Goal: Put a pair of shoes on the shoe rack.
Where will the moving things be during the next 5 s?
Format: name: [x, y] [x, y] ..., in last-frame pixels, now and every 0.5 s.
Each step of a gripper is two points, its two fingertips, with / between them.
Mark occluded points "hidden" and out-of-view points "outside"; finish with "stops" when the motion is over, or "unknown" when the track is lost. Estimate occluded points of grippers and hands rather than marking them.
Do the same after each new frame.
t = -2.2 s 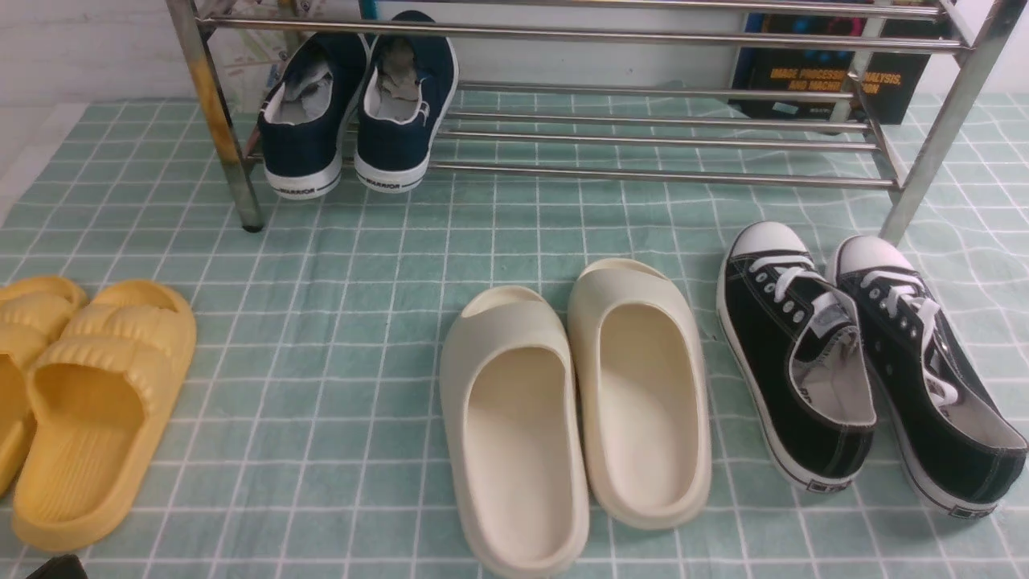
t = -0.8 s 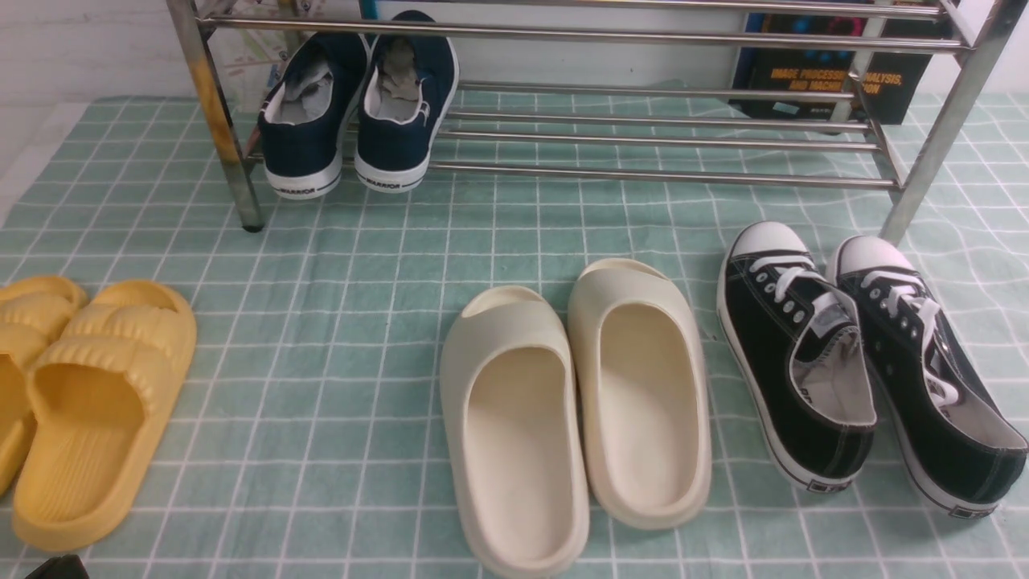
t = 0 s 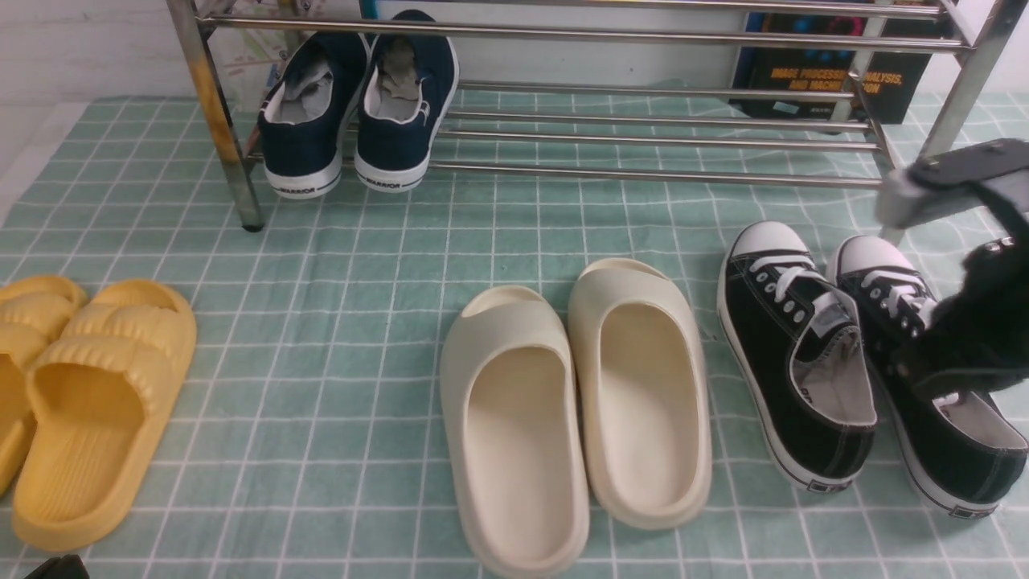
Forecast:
black canvas sneaker: [796, 355] [799, 317] [802, 278] [801, 239] [789, 196] [777, 154] [763, 124] [752, 107] [748, 111] [743, 115] [752, 112]
robot's right gripper: [919, 382]/[920, 382] [802, 398]/[849, 376] [782, 431]/[786, 429] [811, 289]/[814, 288] [785, 227]/[788, 226] [769, 178]/[771, 177] [746, 181]/[748, 180] [735, 147]/[738, 146] [723, 137]/[745, 128] [822, 123]/[846, 113] [915, 140]/[915, 140]

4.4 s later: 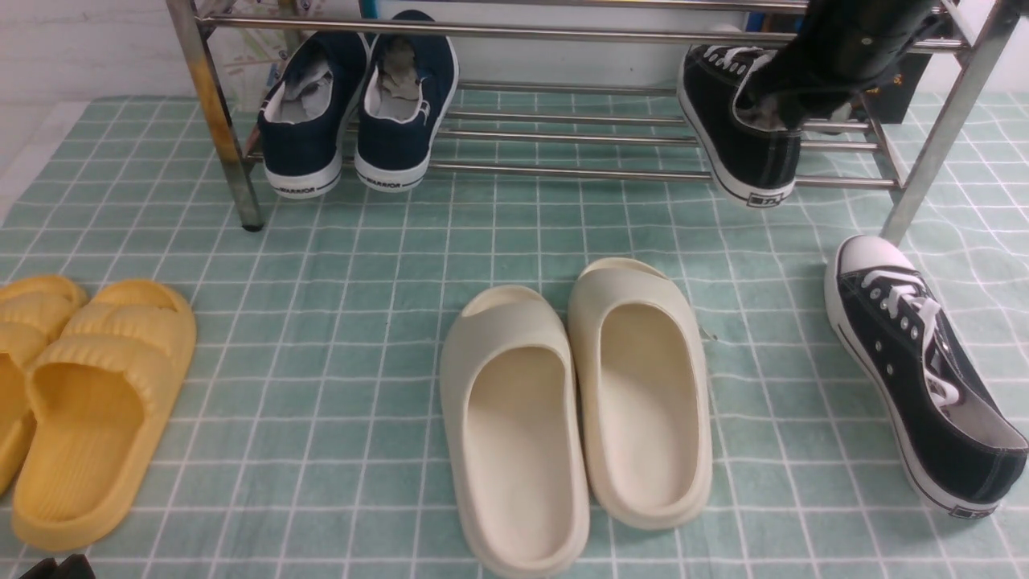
black canvas sneaker: [741, 116] [750, 112] [759, 109] stops
black canvas sneaker: [923, 376] [923, 376] [923, 376] [923, 376] [923, 376] [923, 376] [923, 376] [923, 376] [937, 381] [937, 290] [931, 199]
navy canvas shoe: [310, 113] [320, 113] [330, 114] stops
navy canvas shoe: [404, 101] [414, 102] [424, 103] stops
robot's right gripper: [783, 125]/[816, 112] [915, 145]/[915, 145] [899, 144]/[899, 144] [875, 145]/[875, 145] [975, 231]/[976, 230] [968, 382]/[970, 382] [940, 381]/[996, 364] [904, 443]/[938, 433] [938, 432]/[941, 432] [1001, 283]/[1005, 282] [928, 231]/[931, 230]

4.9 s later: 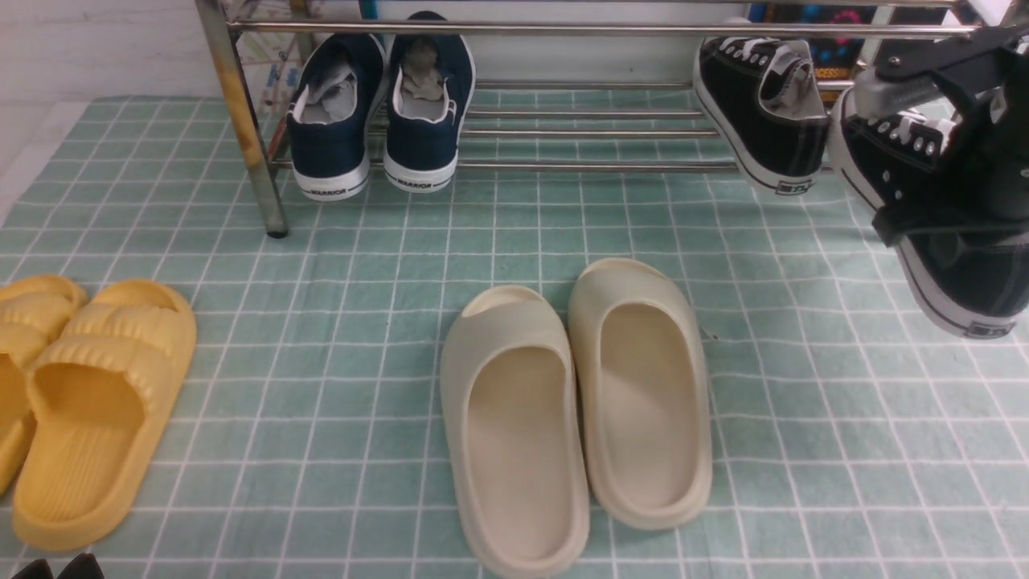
black canvas sneaker: [762, 108] [762, 108] [762, 108] [755, 105] [747, 101] stops
black canvas sneaker: [936, 206] [910, 174] [884, 142] [871, 130] [857, 118] [844, 106] stops
robot's right gripper: [939, 252]/[942, 251] [910, 194]/[913, 194] [869, 168]/[871, 167] [843, 144]/[845, 143] [843, 132]/[845, 131] [810, 133]/[812, 132] [828, 129]/[829, 128] [823, 127]/[836, 121] [843, 91]/[894, 75] [943, 154]/[944, 154] [858, 212]/[858, 212]

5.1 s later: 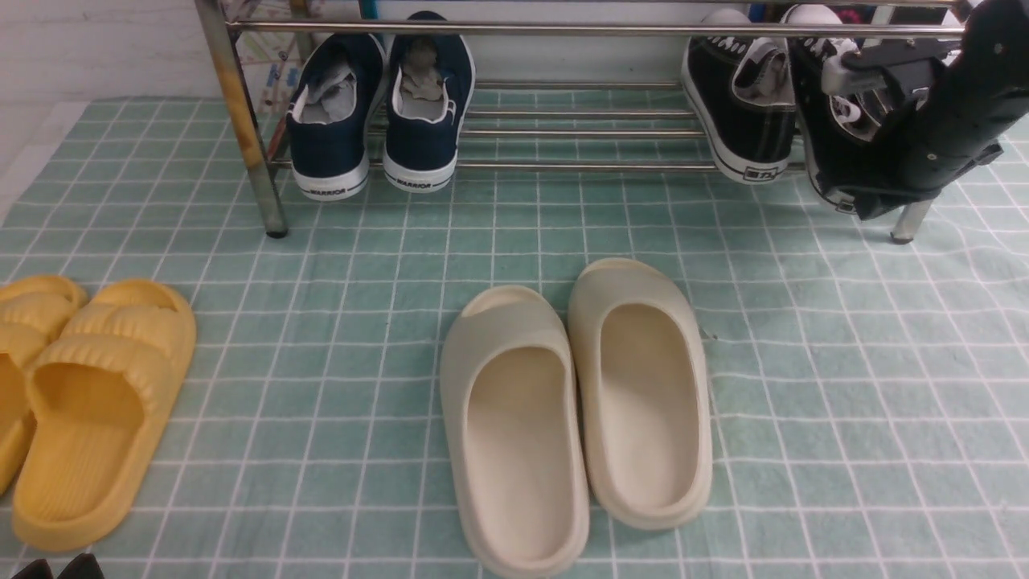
robot's right gripper: [859, 205]/[859, 205] [865, 185]/[866, 184] [849, 206]/[865, 203] [918, 116]/[975, 106] outside outside outside outside outside outside outside

